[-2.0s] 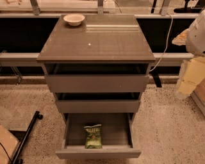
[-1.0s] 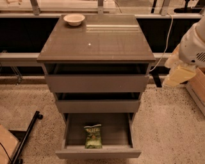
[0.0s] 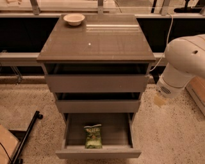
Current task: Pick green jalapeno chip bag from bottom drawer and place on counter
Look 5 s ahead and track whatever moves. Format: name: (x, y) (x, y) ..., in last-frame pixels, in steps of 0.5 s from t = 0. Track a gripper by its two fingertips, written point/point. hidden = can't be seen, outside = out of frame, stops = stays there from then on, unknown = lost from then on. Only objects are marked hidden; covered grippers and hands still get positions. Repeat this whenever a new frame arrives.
robot gripper with yellow fingers: (158, 105)/(167, 98) (155, 105)/(166, 98) (142, 108)/(160, 101) (120, 116)/(151, 107) (115, 115)/(149, 109) (112, 114)/(145, 111) (103, 111)/(133, 117) (101, 112)/(128, 122) (98, 115)/(124, 125) (92, 119)/(118, 129) (88, 124)/(113, 134)

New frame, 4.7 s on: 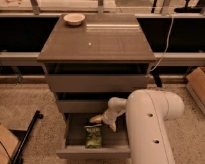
green jalapeno chip bag: (93, 137) (93, 137) (93, 137) (93, 137) (93, 137) (93, 137) (93, 137) (93, 136) (93, 133) (103, 129) (113, 126)
robot gripper with yellow fingers: (90, 121)/(115, 131) (86, 126)/(111, 136) (84, 129)/(109, 138) (82, 131)/(107, 139) (80, 134)/(105, 140) (84, 137)/(101, 140) (88, 138)/(99, 140) (90, 137)/(97, 139) (90, 132)/(95, 136) (100, 129)/(105, 132) (110, 126)/(115, 129)

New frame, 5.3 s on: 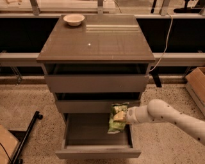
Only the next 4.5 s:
green jalapeno chip bag: (118, 118) (120, 103) (122, 95) (122, 89) (121, 76) (117, 58) (112, 38) (109, 28) (110, 24) (107, 27)
robot gripper with yellow fingers: (114, 119)/(118, 122) (116, 104)/(120, 107) (116, 96)/(121, 99) (117, 91)/(121, 93) (115, 79)/(119, 81) (112, 62)/(116, 65) (107, 43)/(111, 45) (105, 32)/(109, 35) (105, 27)/(109, 30) (101, 28)/(109, 31)

